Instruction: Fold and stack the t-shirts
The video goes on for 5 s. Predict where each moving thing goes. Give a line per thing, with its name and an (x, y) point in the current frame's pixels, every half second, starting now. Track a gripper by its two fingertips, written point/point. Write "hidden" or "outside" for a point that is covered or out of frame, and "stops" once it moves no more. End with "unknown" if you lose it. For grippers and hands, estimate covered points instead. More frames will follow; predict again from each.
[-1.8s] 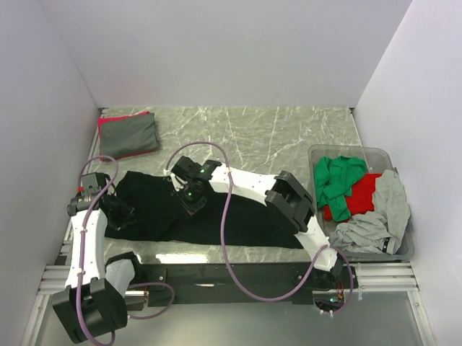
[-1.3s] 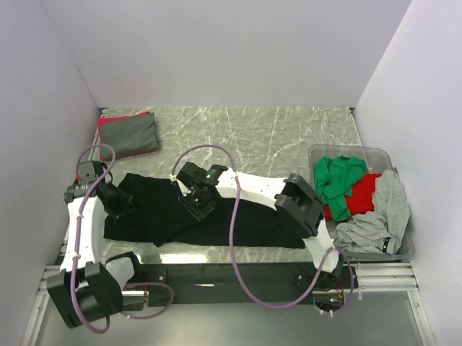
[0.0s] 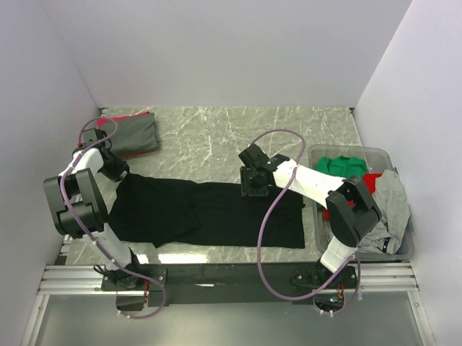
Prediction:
black t-shirt: (201, 212) (201, 212) (201, 212) (201, 212) (201, 212) (201, 212) (202, 212) (205, 209) (215, 207) (230, 207) (236, 207)
robot's left gripper: (124, 177)/(129, 172) (127, 178)/(131, 174) (129, 175)/(129, 175) (123, 177)/(123, 177) (111, 168)/(117, 160) (135, 167)/(143, 158) (166, 188)/(175, 180) (172, 191)/(183, 185) (189, 178)/(199, 174) (214, 168)/(224, 166) (227, 160)/(237, 158)
robot's right gripper: (244, 196)/(253, 196) (247, 193)/(257, 194) (252, 197)/(261, 198) (252, 197)/(261, 198) (249, 187)/(258, 188) (256, 196)/(266, 196) (258, 201)/(267, 201) (258, 203)/(267, 203) (260, 211)/(268, 212) (261, 225)/(271, 226) (254, 231)/(263, 230)

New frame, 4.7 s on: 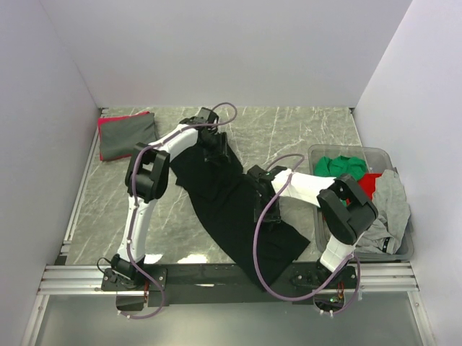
black t-shirt: (235, 207) (236, 207) (236, 207) (232, 204) (222, 197) (217, 188) stops
robot's left gripper: (221, 166)/(231, 163) (226, 158)/(236, 155) (211, 153)/(223, 148) (202, 169)/(213, 163) (205, 149)/(215, 143) (207, 141)/(218, 135) (197, 145)/(209, 139) (190, 185)/(202, 179) (188, 188)/(201, 182) stops
robot's right gripper: (260, 230)/(269, 230) (253, 223)/(262, 223) (255, 229)/(264, 228) (250, 235)/(259, 233) (223, 230)/(231, 228) (223, 229)/(232, 226) (216, 249)/(225, 245) (220, 257)/(225, 255) (223, 257)/(223, 257) (222, 254)/(222, 254) (214, 254)/(219, 251)

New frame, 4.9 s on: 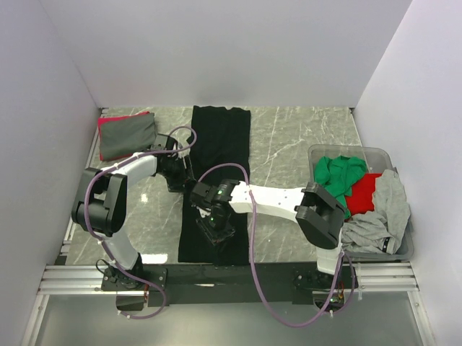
black t-shirt: (217, 187) (217, 187) (217, 187) (218, 187) (218, 187) (218, 187) (218, 187) (218, 187) (219, 186) (219, 183) (219, 173)
robot's left gripper: (187, 191)/(200, 185) (181, 193)/(195, 187) (168, 215)/(184, 209) (170, 242)/(187, 237) (171, 260)/(188, 254) (176, 261)/(190, 256) (181, 262)/(186, 260) (183, 258)/(183, 258) (181, 255)/(181, 255) (184, 245)/(184, 245) (186, 215)/(186, 215)
robot's right gripper: (214, 253)/(219, 251) (229, 254)/(236, 251) (239, 259)/(248, 256) (248, 260)/(251, 259) (250, 258)/(251, 258) (250, 258)/(250, 258) (250, 258)/(250, 258) (250, 258)/(250, 258) (252, 258)/(252, 258) (250, 251)/(250, 251) (250, 225)/(250, 225)

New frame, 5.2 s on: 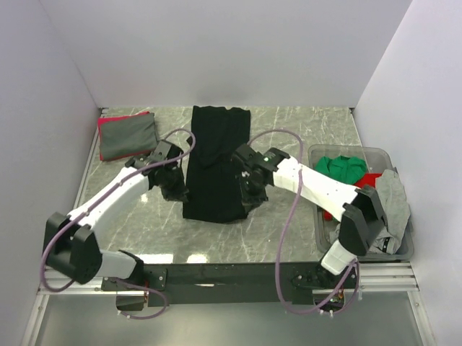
black t-shirt: (218, 166) (217, 160) (218, 154) stops
robot's left gripper: (187, 200)/(187, 200) (191, 170)/(191, 170) (194, 153)/(194, 153) (183, 155)/(195, 148) (178, 175)/(190, 168) (177, 185)/(187, 179) (176, 188)/(187, 182) (178, 189)/(187, 185) (179, 194)/(186, 191) (182, 195)/(186, 193) (187, 194)/(187, 194)
robot's right gripper: (247, 210)/(247, 210) (243, 182)/(243, 182) (247, 164)/(247, 164) (239, 151)/(251, 153) (246, 173)/(256, 175) (242, 193)/(248, 193) (243, 200)/(248, 201) stops

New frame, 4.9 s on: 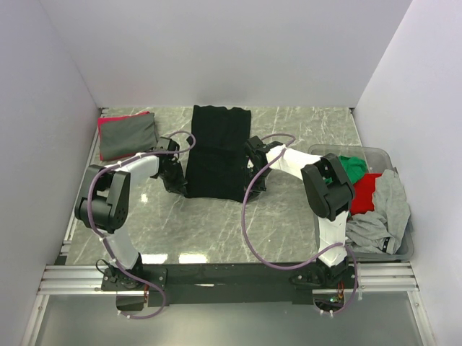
black t-shirt: (218, 154) (217, 155) (216, 157) (218, 170) (220, 178) (220, 177) (220, 175) (220, 168) (217, 165) stops
robot's left gripper: (187, 194)/(187, 194) (186, 196)/(186, 196) (184, 199)/(184, 199) (182, 203)/(182, 203) (182, 212)/(182, 212) (186, 185)/(186, 185) (187, 165)/(187, 165) (190, 143)/(190, 143) (185, 144)/(193, 135) (179, 151)/(190, 141) (179, 165)/(191, 156)
robot's right gripper: (245, 201)/(245, 201) (248, 200)/(248, 200) (250, 199)/(250, 199) (254, 205)/(254, 205) (263, 217)/(263, 217) (264, 190)/(264, 190) (257, 167)/(257, 167) (254, 144)/(254, 144) (239, 145)/(249, 148) (244, 137)/(259, 141) (229, 172)/(239, 173)

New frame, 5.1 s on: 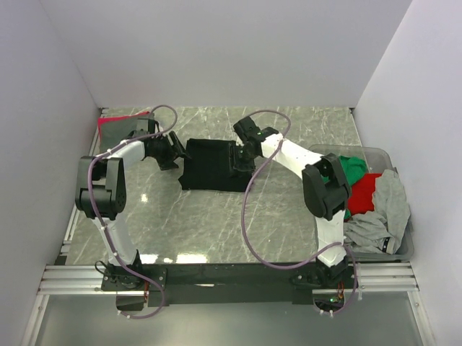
black t-shirt: (217, 165) (217, 166) (215, 166) (214, 167) (214, 168) (213, 169) (208, 169) (185, 155) (170, 138) (158, 127) (144, 116)
robot's left gripper: (179, 166)/(191, 157) (181, 167)/(193, 158) (182, 163)/(193, 156) (183, 154)/(194, 147) (189, 154)/(198, 148) (198, 158)/(198, 158) (183, 161)/(183, 161) (174, 134)/(174, 134) (166, 119)/(166, 119) (151, 108)/(151, 108) (142, 98)/(142, 98)
robot's right gripper: (229, 175)/(238, 176) (230, 182)/(239, 183) (229, 183)/(238, 184) (226, 185)/(235, 186) (226, 186)/(235, 186) (225, 186)/(235, 186) (231, 185)/(246, 185) (247, 187)/(262, 188) stops

